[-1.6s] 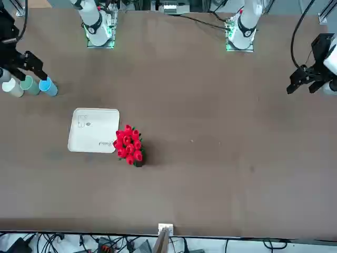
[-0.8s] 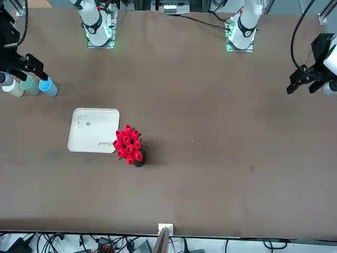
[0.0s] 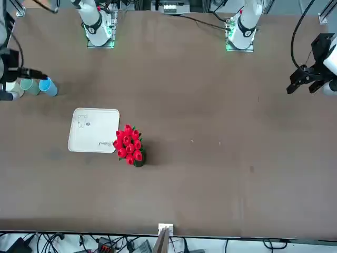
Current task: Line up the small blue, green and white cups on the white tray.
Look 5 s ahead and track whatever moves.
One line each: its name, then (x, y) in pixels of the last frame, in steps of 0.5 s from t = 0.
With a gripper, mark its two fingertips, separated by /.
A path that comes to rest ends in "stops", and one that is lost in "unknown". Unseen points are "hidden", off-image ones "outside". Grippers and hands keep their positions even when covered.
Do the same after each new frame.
small blue cup: (48, 87) (48, 87) (48, 87) (48, 87) (48, 87) (49, 88) (50, 95) (58, 106) (85, 119) (103, 126) (106, 128)
left gripper: (47, 77)/(40, 77) (52, 81)/(43, 80) (57, 85)/(45, 83) (59, 87)/(47, 85) (58, 87)/(49, 85) (56, 87)/(48, 86) (57, 94)/(50, 93) (66, 103)/(58, 104) (94, 115)/(87, 118) (111, 123)/(105, 126) (114, 126)/(107, 128)

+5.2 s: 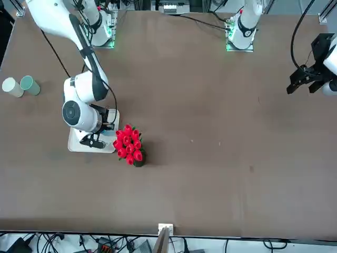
left gripper: (114, 127)/(106, 129) (116, 131)/(105, 130) (114, 134)/(104, 129) (79, 118)/(72, 121) (45, 96)/(42, 107) (11, 74)/(13, 93) (19, 77)/(20, 95) (26, 79)/(26, 96) (28, 80)/(29, 94) (28, 83)/(31, 93) (27, 85)/(31, 92)

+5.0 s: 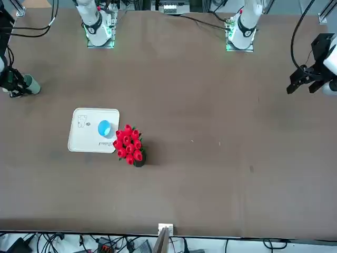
small green cup: (30, 84) (34, 93) (69, 115) (84, 126) (88, 129) stops
left gripper: (27, 85)/(31, 92) (31, 95)/(37, 103) (66, 116)/(72, 125) (82, 127)/(86, 135) (87, 131)/(91, 138) (89, 131)/(92, 139) (85, 126)/(87, 140) (71, 117)/(73, 136) (34, 99)/(35, 119) (12, 86)/(13, 105) (9, 82)/(10, 100)

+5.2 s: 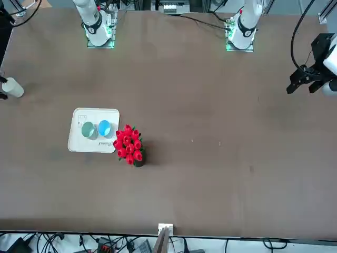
small white cup: (13, 87) (13, 87) (13, 86) (15, 90) (24, 98) (54, 118) (70, 128) (72, 128) stops
left gripper: (7, 81)/(8, 98) (11, 83)/(11, 98) (11, 87)/(15, 95) (12, 91)/(17, 99) (21, 100)/(27, 108) (51, 121)/(56, 128) (68, 131)/(71, 137) (71, 130)/(74, 137) (71, 129)/(74, 136) (62, 122)/(65, 135) (53, 116)/(56, 133)

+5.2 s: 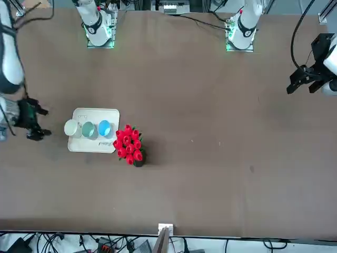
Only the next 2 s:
left gripper: (48, 112)/(51, 133) (37, 114)/(32, 120) (36, 108)/(29, 108) (39, 100)/(32, 96) (40, 96)/(33, 90)

